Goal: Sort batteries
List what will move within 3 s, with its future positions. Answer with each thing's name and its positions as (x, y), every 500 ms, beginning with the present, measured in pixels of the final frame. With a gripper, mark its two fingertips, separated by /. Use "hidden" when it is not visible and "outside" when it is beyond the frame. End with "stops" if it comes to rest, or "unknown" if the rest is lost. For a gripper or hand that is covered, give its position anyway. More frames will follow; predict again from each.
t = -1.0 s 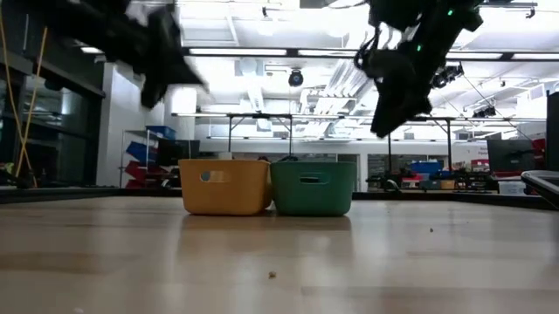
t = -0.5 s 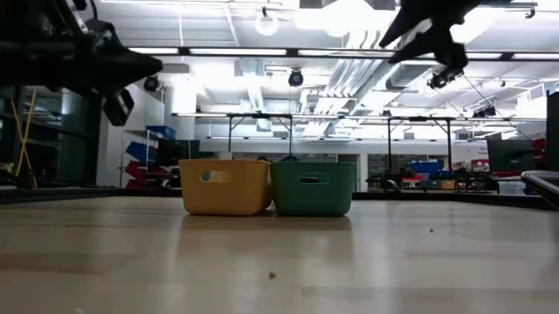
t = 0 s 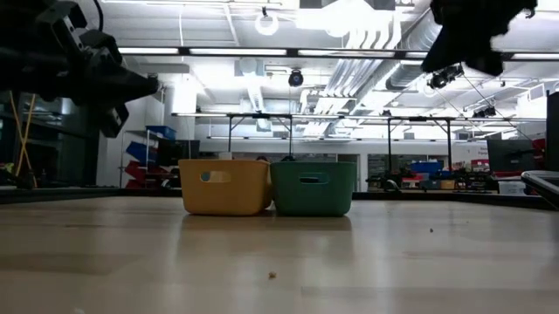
robot's left gripper: (156, 88)/(156, 88) (156, 88)/(156, 88) (156, 88)/(156, 88) (138, 58)/(138, 58) (139, 48)/(139, 48) stops
robot's right gripper: (424, 67)/(426, 71) (399, 86)/(399, 86) (438, 177)/(438, 177) (428, 106)/(428, 106) (431, 76)/(431, 76) stops

